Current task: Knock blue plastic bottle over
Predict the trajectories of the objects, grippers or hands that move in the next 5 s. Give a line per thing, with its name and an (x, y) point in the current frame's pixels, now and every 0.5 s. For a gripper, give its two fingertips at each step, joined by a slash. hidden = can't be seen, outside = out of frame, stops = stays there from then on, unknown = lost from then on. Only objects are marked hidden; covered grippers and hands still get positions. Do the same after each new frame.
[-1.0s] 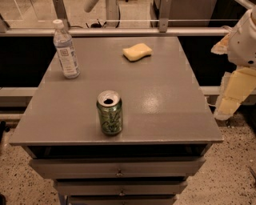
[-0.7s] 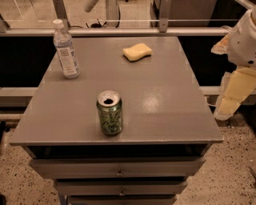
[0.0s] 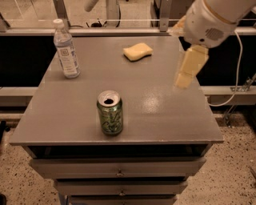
clear plastic water bottle: (66, 52) (66, 52) (66, 52) (66, 52) (66, 52) (66, 52) (65, 52) (64, 53) (71, 48) (90, 35) (99, 41)
robot gripper: (179, 89)/(168, 32) (161, 77)/(153, 24) (139, 70)/(138, 18) (113, 65)/(118, 21) (87, 62)/(98, 23) (63, 61)/(79, 27) (44, 64)/(59, 38) (48, 59)/(57, 42) (56, 53)/(64, 41) (77, 40)/(83, 27) (88, 48)/(93, 33)

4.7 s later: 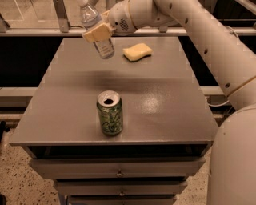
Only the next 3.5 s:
clear plastic water bottle: (96, 31) (100, 46) (103, 60) (104, 75) (103, 84) stops
robot gripper: (84, 36)/(90, 22) (90, 53)/(94, 39) (95, 71)/(98, 56) (97, 87)/(99, 72) (93, 97)/(96, 77) (93, 98)/(95, 73) (105, 93)/(110, 63) (124, 85)/(132, 49)

